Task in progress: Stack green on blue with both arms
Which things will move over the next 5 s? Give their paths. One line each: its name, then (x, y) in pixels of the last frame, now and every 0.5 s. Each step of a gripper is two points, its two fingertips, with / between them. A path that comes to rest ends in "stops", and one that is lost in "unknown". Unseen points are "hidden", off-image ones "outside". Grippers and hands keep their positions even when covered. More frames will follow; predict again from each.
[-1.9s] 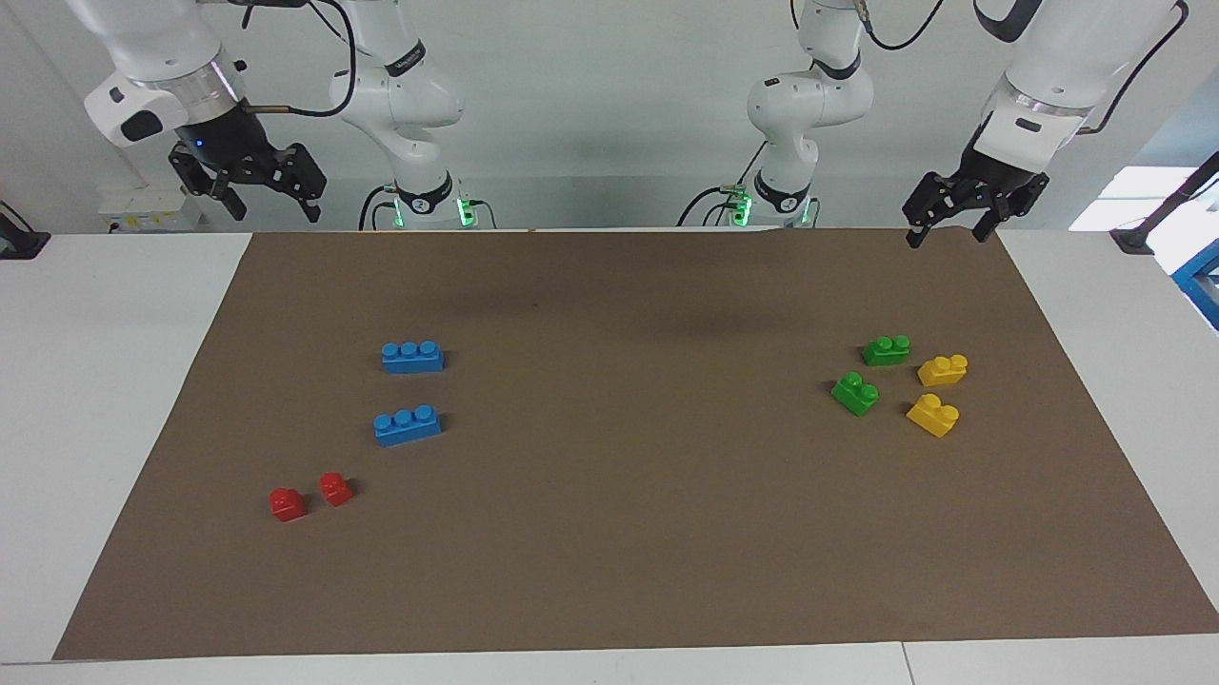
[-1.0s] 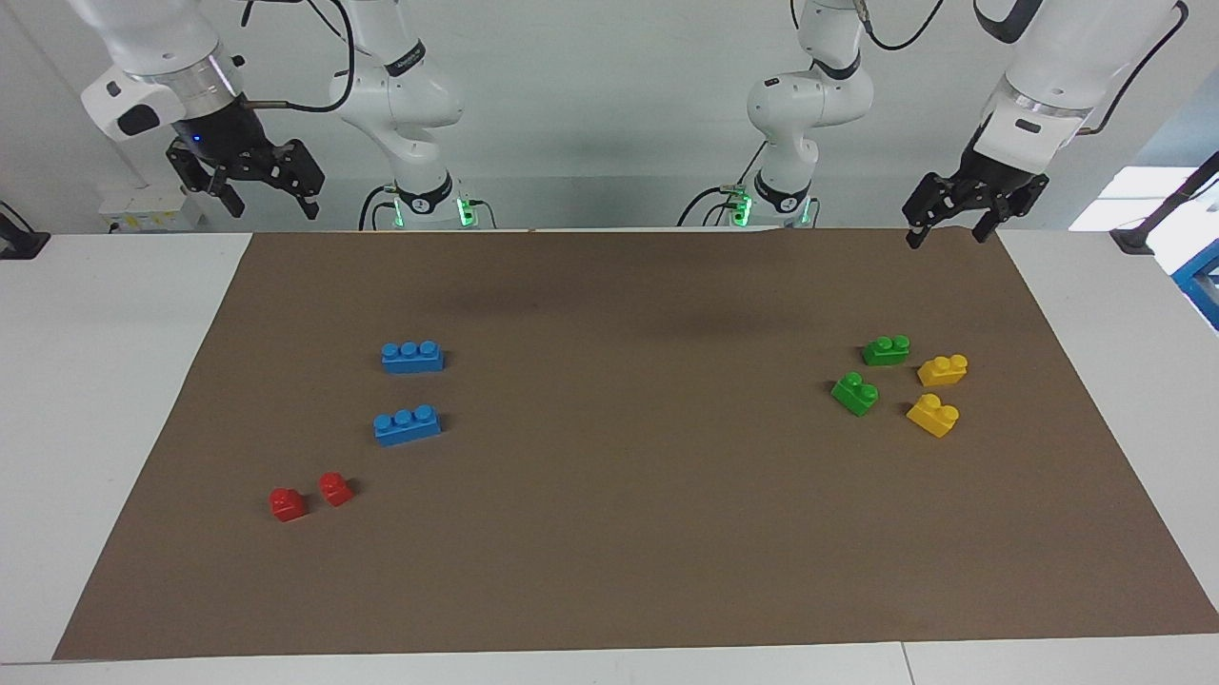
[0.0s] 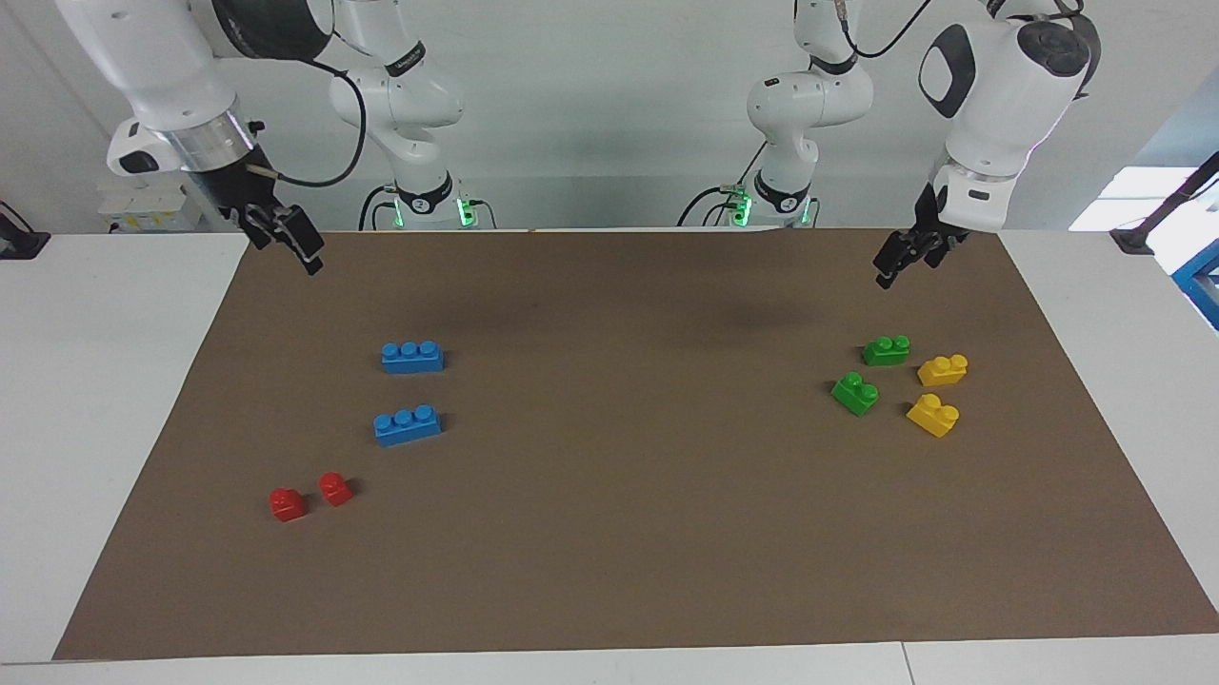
long blue brick: (406, 424) (406, 424) (406, 424) (406, 424) (406, 424) (406, 424) (406, 424) (406, 424) (406, 424) (407, 415) (428, 410)
green brick: (855, 394) (855, 394) (855, 394) (855, 394) (855, 394) (855, 394) (858, 392) (867, 386) (875, 365) (868, 347) (867, 344)
robot's left gripper: (886, 283)/(930, 263) (877, 348)/(908, 321) (872, 386)/(895, 355) (865, 405)/(887, 374) (853, 415)/(876, 383) (853, 413)/(868, 392) (860, 412)/(868, 400) (878, 408)/(884, 395) (892, 385)/(892, 369) (879, 364)/(877, 348) (880, 363)/(878, 347)
robot's right gripper: (265, 245)/(314, 268) (324, 312)/(342, 353) (340, 344)/(349, 391) (357, 377)/(368, 422) (371, 394)/(381, 438) (375, 401)/(384, 444) (384, 407)/(391, 449) (386, 407)/(393, 450) (380, 410)/(385, 449) (382, 420)/(385, 435) (396, 414)/(400, 430)

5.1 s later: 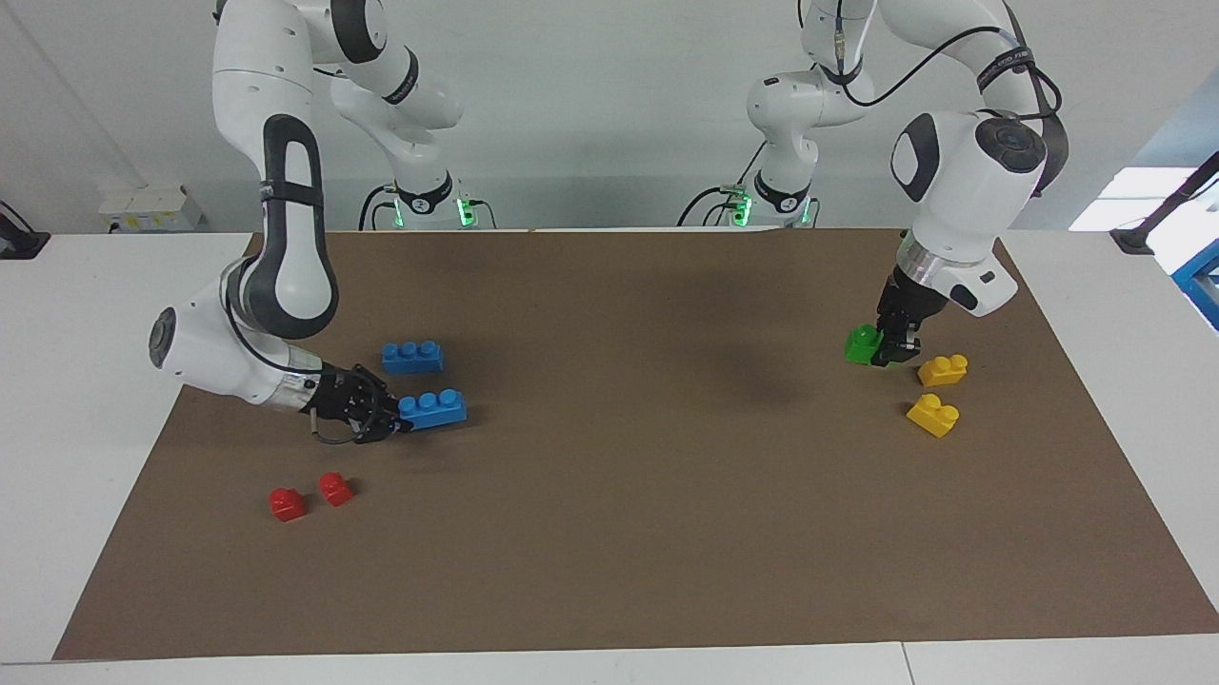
long blue brick: (432, 409) (519, 390) (584, 380) (614, 379) stops
green brick: (867, 344) (860, 343) (835, 339) (796, 335) (738, 333) (681, 346) (645, 357) (629, 366) stops
robot's left gripper: (880, 363)/(878, 347) (883, 362)/(878, 345) (853, 356)/(848, 338) (813, 352)/(808, 335) (755, 349)/(749, 333) (696, 360)/(690, 344) (664, 370)/(657, 355) (644, 381)/(638, 366) stops
robot's right gripper: (407, 412)/(410, 428) (492, 386)/(493, 404) (584, 369)/(588, 385) (595, 376)/(600, 391) (589, 386)/(594, 401) stops

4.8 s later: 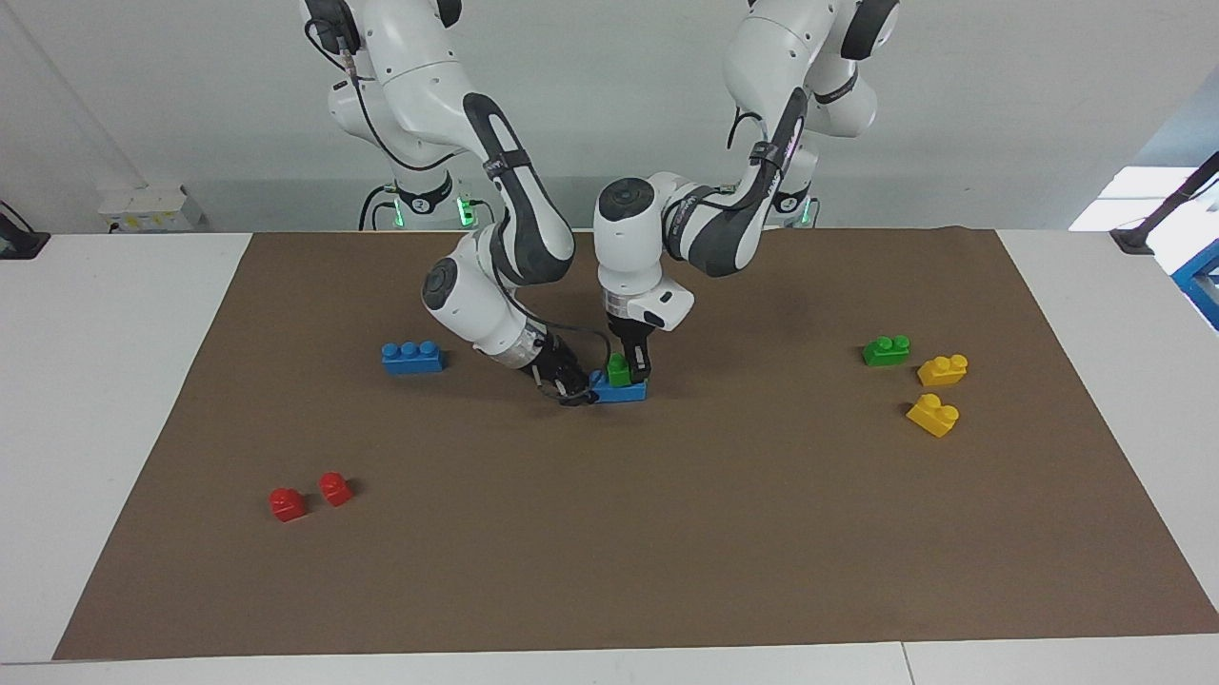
robot's left gripper: (637, 383)/(632, 368) (637, 387)/(633, 372) (651, 400)/(640, 363) (712, 388)/(697, 347) (788, 389)/(778, 344) (858, 388)/(864, 343) (915, 338)/(950, 308) (922, 284)/(977, 270) (920, 272)/(980, 265) (922, 264)/(984, 257) (922, 258)/(984, 251)
robot's right gripper: (590, 386)/(594, 400) (590, 386)/(594, 400) (590, 386)/(594, 400) (582, 385)/(590, 416) (582, 385)/(591, 416) (568, 385)/(576, 421) (528, 384)/(543, 419) (437, 357)/(478, 380) (333, 319)/(396, 325) (305, 267)/(376, 265) (291, 250)/(362, 250)

